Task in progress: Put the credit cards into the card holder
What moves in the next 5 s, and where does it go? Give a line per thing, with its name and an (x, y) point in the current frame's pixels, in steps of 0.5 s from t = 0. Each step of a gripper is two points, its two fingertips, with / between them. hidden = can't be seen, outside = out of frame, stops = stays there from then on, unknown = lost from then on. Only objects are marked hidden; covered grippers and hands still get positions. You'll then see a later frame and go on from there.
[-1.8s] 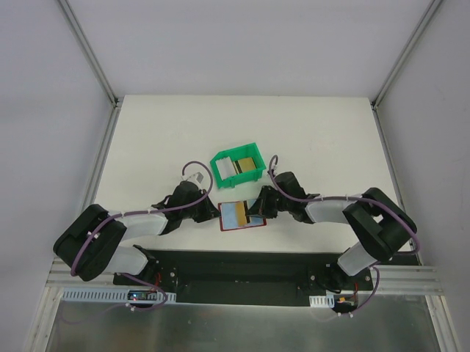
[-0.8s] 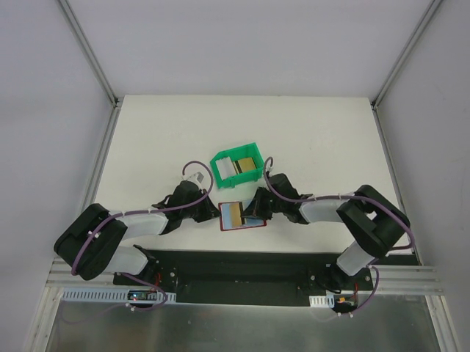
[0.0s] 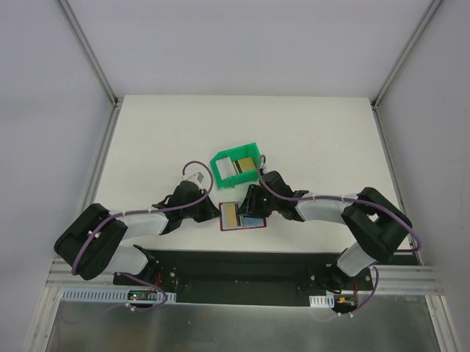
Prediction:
robot's right gripper: (237, 213)/(243, 215) (229, 215)/(234, 216) (236, 214)/(242, 215) (233, 216)/(239, 216) (246, 211)/(257, 211) (245, 214)/(252, 215) (225, 212)/(232, 213) (218, 207)/(225, 206) (225, 161)/(239, 160) (223, 162)/(237, 162) (220, 166)/(234, 166)

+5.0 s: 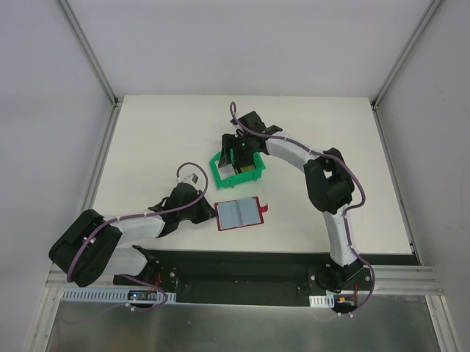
gold credit card: hidden hidden (231, 166) (234, 164) (243, 159) (251, 180) (248, 204) (244, 214) (244, 215) (245, 216) (240, 216)
robot's right gripper: (220, 166)/(234, 166) (220, 163)/(230, 164) (228, 164)/(229, 164) (234, 160)/(234, 160) (242, 146)/(242, 146) (254, 178)/(254, 178) (252, 203)/(252, 203) (246, 210)/(246, 210) (250, 211)/(250, 211) (248, 211)/(248, 211) (243, 213)/(243, 213)

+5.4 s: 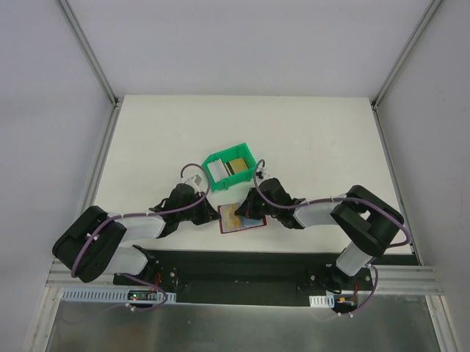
robot's right gripper: (235, 213)/(235, 213) (242, 213)/(245, 214) (231, 215)/(235, 216) (236, 215)/(240, 215) (236, 213)/(241, 213) (252, 215)/(261, 215) (254, 217)/(263, 217) (251, 218)/(259, 218) (234, 216)/(240, 216) (218, 217)/(224, 216) (230, 204)/(238, 203)

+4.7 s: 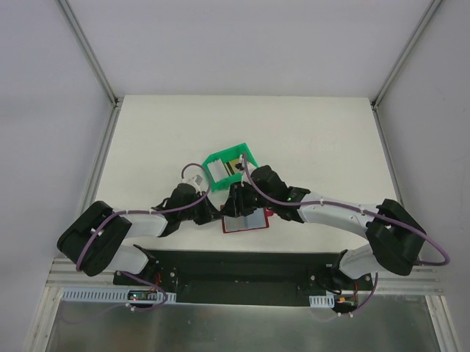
green plastic bin: (231, 167) (230, 167) (230, 168) (230, 168) (236, 166) (246, 164) (248, 164) (248, 164) (247, 165) (245, 165) (242, 166)
robot's right gripper: (220, 213)/(226, 211) (235, 200)/(248, 198) (226, 172)/(242, 170) (224, 161)/(241, 160) (235, 159)/(251, 158) (246, 164)/(262, 162) (239, 158)/(256, 157) (230, 165)/(247, 163) (227, 169)/(243, 167) (228, 168)/(241, 167) (231, 167)/(237, 167)

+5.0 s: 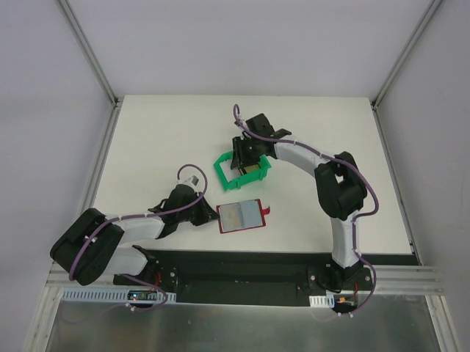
gold credit card: (238, 167) (239, 163) (246, 162) (252, 185) (249, 210) (245, 213) stops
robot's right gripper: (231, 167)/(237, 167) (237, 163)/(238, 163) (248, 150)/(248, 150) (254, 193)/(254, 193) (249, 207)/(249, 207) (248, 211)/(248, 211) (247, 210)/(247, 210) (247, 210)/(247, 210) (247, 211)/(247, 211) (250, 214)/(250, 214) (247, 216)/(247, 216)

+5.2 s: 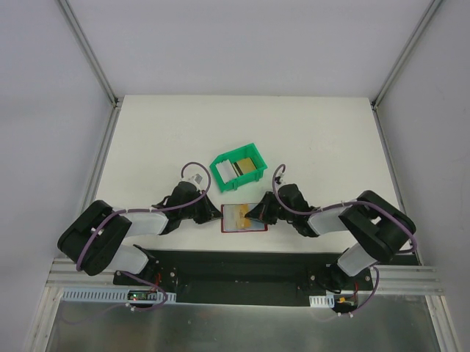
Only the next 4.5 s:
robot's right gripper: (245, 216)/(245, 216) (242, 215)/(244, 216) (246, 212)/(249, 213) (259, 211)/(260, 211) (237, 211)/(243, 211) (236, 215)/(244, 215) (232, 216)/(240, 217) (235, 216)/(244, 216) (243, 209)/(252, 209) (250, 218)/(258, 219)

